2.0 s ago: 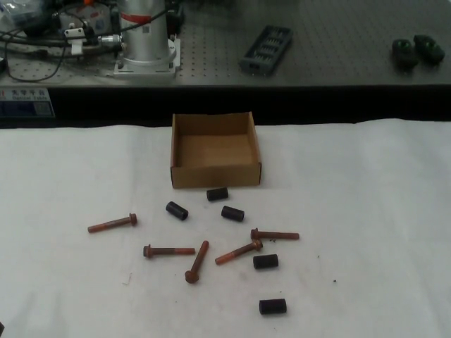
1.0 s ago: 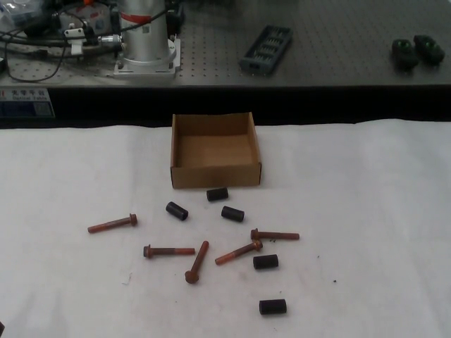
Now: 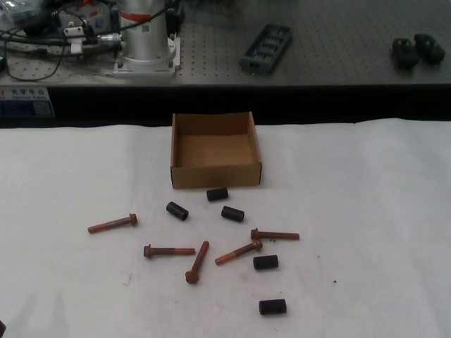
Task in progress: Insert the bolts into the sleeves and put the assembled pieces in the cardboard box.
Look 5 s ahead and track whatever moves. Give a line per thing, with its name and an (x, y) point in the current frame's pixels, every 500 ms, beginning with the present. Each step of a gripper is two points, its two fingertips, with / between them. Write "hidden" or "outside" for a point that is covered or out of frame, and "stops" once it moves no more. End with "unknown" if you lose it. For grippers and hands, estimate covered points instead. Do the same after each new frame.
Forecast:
robot's left gripper: outside outside outside outside outside (10, 285)/(24, 287) (51, 204)/(72, 206) (83, 195)/(105, 197) (79, 222)/(101, 227) (75, 248)/(96, 257) (73, 258)/(93, 268)
robot's right gripper: outside outside outside outside outside outside (374, 183)/(375, 183) (258, 264)/(262, 261) (266, 283)/(272, 268) (275, 316)/(277, 295) (282, 331)/(283, 311)

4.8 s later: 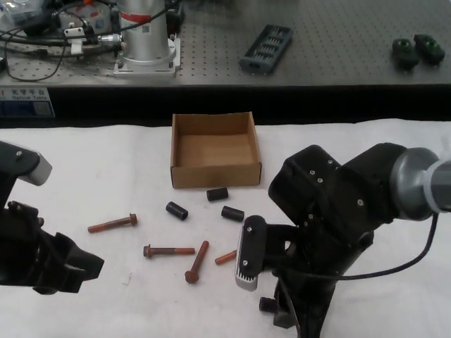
black cylindrical sleeve: (272, 306) (271, 307) (270, 308) (270, 309) hidden hidden hidden (308, 209) (317, 206) (321, 206) (315, 203)
rusty bolt: (113, 224) (113, 224) (113, 224) (113, 224) (113, 224) (113, 224) (113, 224) (113, 224) (113, 224) (126, 226) (143, 208)
robot's left gripper: (73, 258)/(93, 268) (73, 259)/(93, 268) (71, 265)/(92, 274) (70, 271)/(90, 281) (70, 256)/(91, 265) (128, 226)/(148, 231) (159, 231)/(178, 238) (122, 222)/(131, 241) (116, 215)/(120, 235) (121, 231)/(123, 240) (149, 227)/(152, 230)
robot's right gripper: (281, 324)/(282, 303) (281, 327)/(282, 307) (265, 306)/(270, 287) (269, 312)/(273, 300) (269, 285)/(273, 278) (293, 184)/(299, 180) (303, 205)/(309, 201) (300, 202)/(305, 198) (314, 195)/(320, 191) (317, 204)/(322, 199) (317, 204)/(322, 200)

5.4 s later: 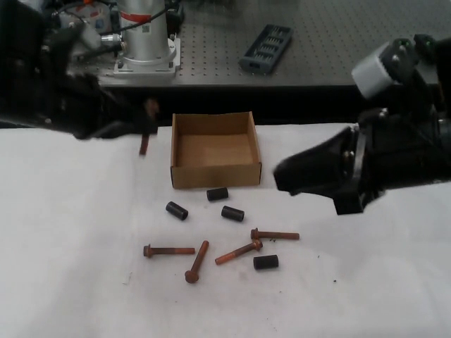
black cylindrical sleeve: (289, 179) (237, 182) (237, 191) (236, 200) (235, 210) (234, 199) (233, 207) (234, 217) (236, 226) stops
rusty bolt: (148, 127) (137, 75) (165, 98) (192, 120) (219, 143) (218, 145) (219, 153) (218, 159) (215, 164) (216, 168) (218, 171)
robot's left gripper: (154, 136)/(158, 136) (140, 82)/(143, 80) (199, 87)/(202, 87) (229, 138)/(231, 140) (223, 146)/(224, 148) (222, 148)/(224, 150) (223, 155)/(225, 157) (223, 167)/(225, 169) (217, 168)/(220, 170) (217, 163)/(219, 164) (220, 169)/(223, 171)
robot's right gripper: (284, 173)/(289, 169) (232, 170)/(232, 165) (231, 224)/(231, 218) (231, 213)/(230, 207) (230, 208)/(231, 202) (230, 193)/(230, 187) (229, 202)/(229, 197) (229, 212)/(229, 207) (232, 227)/(233, 222) (232, 227)/(233, 222) (231, 221)/(232, 216)

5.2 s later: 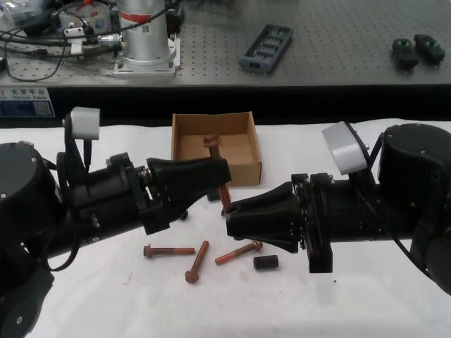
black cylindrical sleeve: (235, 223) (234, 226) (234, 227) (233, 225) (232, 218) (232, 220) (234, 211) (232, 174) (229, 136) (229, 124) (212, 156)
rusty bolt: (219, 173) (223, 183) (219, 177) (216, 167) (218, 172) (227, 196) (236, 218) (233, 179) (230, 140) (230, 128) (211, 155)
robot's left gripper: (224, 177)/(226, 178) (229, 181)/(232, 183) (224, 182)/(226, 184) (220, 170)/(222, 172) (220, 170)/(222, 172) (228, 194)/(230, 197) (216, 191)/(231, 209) (162, 171)/(176, 173) (127, 178)/(142, 179) (105, 203)/(115, 203) (80, 203)/(113, 209)
robot's right gripper: (231, 221)/(232, 215) (231, 221)/(232, 215) (230, 225)/(230, 219) (230, 225)/(230, 220) (229, 213)/(229, 208) (229, 214)/(229, 209) (230, 216)/(230, 210) (215, 133)/(217, 132) (214, 115)/(218, 115) (223, 121)/(231, 120) (226, 151)/(241, 149)

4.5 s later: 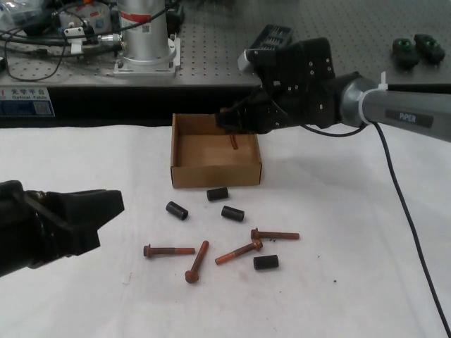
black cylindrical sleeve: (229, 124) (212, 156) stops
rusty bolt: (230, 128) (211, 155) (208, 156) stops
black cylindrical sleeve: (233, 213) (233, 213) (233, 213) (233, 213) (236, 213) (249, 212) (283, 256) (299, 276) (302, 278) stops
robot's left gripper: (105, 203)/(115, 203) (80, 203)/(113, 209) (73, 232)/(104, 240) (72, 236)/(103, 244) (71, 247)/(102, 255) (71, 247)/(102, 256) (71, 250)/(102, 258) (70, 256)/(101, 264) (70, 257)/(101, 265) (71, 267)/(101, 275) (80, 271)/(109, 280)
robot's right gripper: (223, 121)/(231, 120) (226, 151)/(241, 149) (231, 189)/(243, 179) (230, 211)/(241, 198) (238, 215)/(242, 210) (251, 220)/(254, 216) (285, 242)/(289, 238) (304, 281)/(310, 273) (288, 255)/(297, 239) (278, 244)/(283, 226) (269, 230)/(273, 213)

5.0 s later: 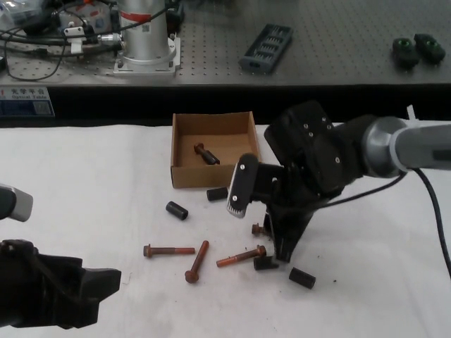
rusty bolt: (276, 232) (275, 236) (275, 238) (275, 238) (275, 238) (274, 239) (274, 241) (245, 190) (178, 227) (176, 293) (183, 312)
robot's left gripper: (80, 271)/(109, 280) (81, 271)/(109, 280) (81, 271)/(109, 280) (81, 271)/(109, 280) (81, 271)/(109, 280) (81, 271)/(109, 280) (82, 283)/(110, 292) (81, 287)/(109, 293) (11, 255)/(49, 254) outside/(29, 280) (46, 288)/(75, 273)
robot's right gripper: (269, 230)/(273, 213) (283, 224)/(287, 207) (290, 234)/(293, 217) (285, 220)/(289, 203) (278, 231)/(281, 217) (275, 244)/(277, 232) (277, 245)/(278, 242) (255, 195)/(258, 193) (180, 220)/(184, 218) (168, 251)/(181, 246) (224, 266)/(241, 256)

